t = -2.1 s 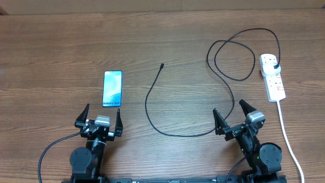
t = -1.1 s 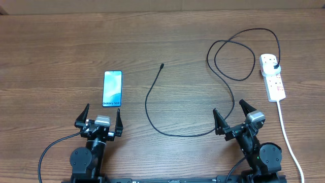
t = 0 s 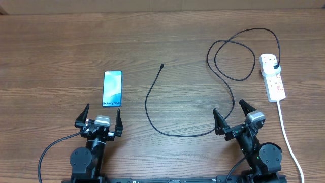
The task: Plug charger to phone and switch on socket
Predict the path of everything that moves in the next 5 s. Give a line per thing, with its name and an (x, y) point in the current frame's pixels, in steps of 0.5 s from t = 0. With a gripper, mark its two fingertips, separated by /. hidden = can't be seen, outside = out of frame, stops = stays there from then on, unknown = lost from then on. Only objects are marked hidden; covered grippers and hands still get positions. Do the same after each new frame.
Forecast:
robot's left gripper: (90, 105)/(118, 110) (90, 105)/(118, 110) (90, 105)/(118, 110) (90, 105)/(118, 110) (90, 105)/(118, 110) (90, 105)/(118, 110) (90, 105)/(118, 110) (90, 106)/(118, 109) (90, 106)/(118, 109) (88, 104)/(116, 108) (86, 97)/(115, 101)

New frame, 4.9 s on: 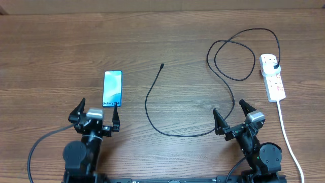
robot's left gripper: (86, 99)/(115, 103) (88, 79)/(117, 85) (98, 62)/(124, 67) (106, 66)/(131, 70) (108, 66)/(132, 66) (99, 70)/(122, 66) (98, 78)/(122, 75) (101, 85)/(124, 83) (102, 90)/(125, 89) (103, 92)/(123, 91) (108, 92)/(127, 91)

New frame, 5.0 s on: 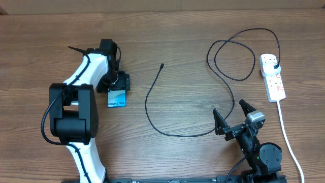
blue-screen smartphone: (117, 89) (126, 90) (127, 89) (128, 89) (129, 88) (130, 90) (130, 78) (146, 79) (154, 80) (156, 82) (159, 82)
robot's left gripper: (108, 92)/(127, 91) (118, 94)/(136, 91) (119, 94)/(136, 89) (119, 93)/(138, 88) (121, 93)/(138, 89) (121, 95)/(138, 91) (122, 82)/(139, 77) (140, 83)/(157, 75) (150, 84)/(165, 73) (150, 85)/(165, 74) (153, 87)/(167, 74)

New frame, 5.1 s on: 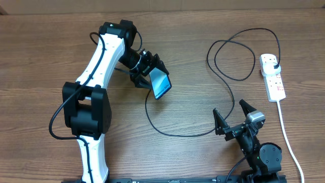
blue-screen smartphone: (159, 82) (165, 79) (169, 76) (170, 73) (167, 69) (166, 69) (167, 71) (167, 71) (165, 73) (156, 79) (149, 84)
robot's left gripper: (155, 87)/(168, 73) (162, 85)/(172, 69) (166, 83)/(175, 66) (169, 81)/(176, 62) (165, 77)/(171, 58) (165, 77)/(170, 58) (165, 79)/(172, 59) (165, 79)/(171, 60) (163, 81)/(170, 62) (149, 87)/(160, 72) (143, 92)/(155, 79)

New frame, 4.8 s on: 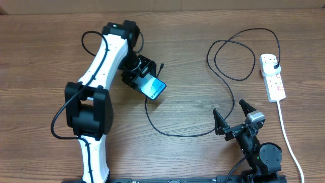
blue-screen smartphone: (148, 83) (150, 85) (151, 84) (154, 84) (159, 85) (169, 92) (177, 97) (178, 95) (179, 95) (189, 84) (203, 68)
robot's left gripper: (142, 91)/(154, 78) (144, 90)/(155, 77) (145, 90)/(156, 77) (147, 90)/(158, 77) (154, 92)/(164, 79) (164, 98)/(174, 84) (172, 103)/(182, 89) (175, 101)/(185, 87) (175, 102)/(187, 84) (177, 96)/(194, 78) (183, 68)/(196, 51)
robot's right gripper: (216, 109)/(240, 101) (211, 113)/(232, 103) (203, 113)/(219, 103) (188, 94)/(198, 88) (178, 93)/(185, 97) (175, 94)/(181, 99) (178, 94)/(181, 97) (180, 93)/(181, 94) (180, 92)/(180, 93) (189, 90)/(189, 90) (210, 72)/(210, 72)

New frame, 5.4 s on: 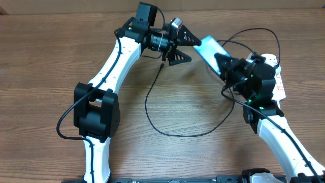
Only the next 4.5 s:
blue-screen smartphone: (214, 56) (216, 50) (211, 51) (209, 49) (204, 44) (189, 39) (172, 34) (155, 28) (152, 27) (150, 26)
robot's left gripper: (191, 58)/(200, 42) (196, 41)/(203, 25) (205, 41)/(211, 29) (210, 35)/(210, 35) (208, 36)/(209, 36) (181, 26)/(181, 26) (171, 28)/(171, 28) (156, 23)/(156, 22) stops
robot's right gripper: (217, 55)/(217, 55) (215, 51)/(215, 51) (211, 49)/(211, 49) (211, 47)/(211, 47) (212, 44)/(209, 51) (210, 59)/(210, 73) (207, 83)/(214, 96) (195, 91)/(204, 101) (185, 83)/(192, 89) (164, 63)/(171, 68)

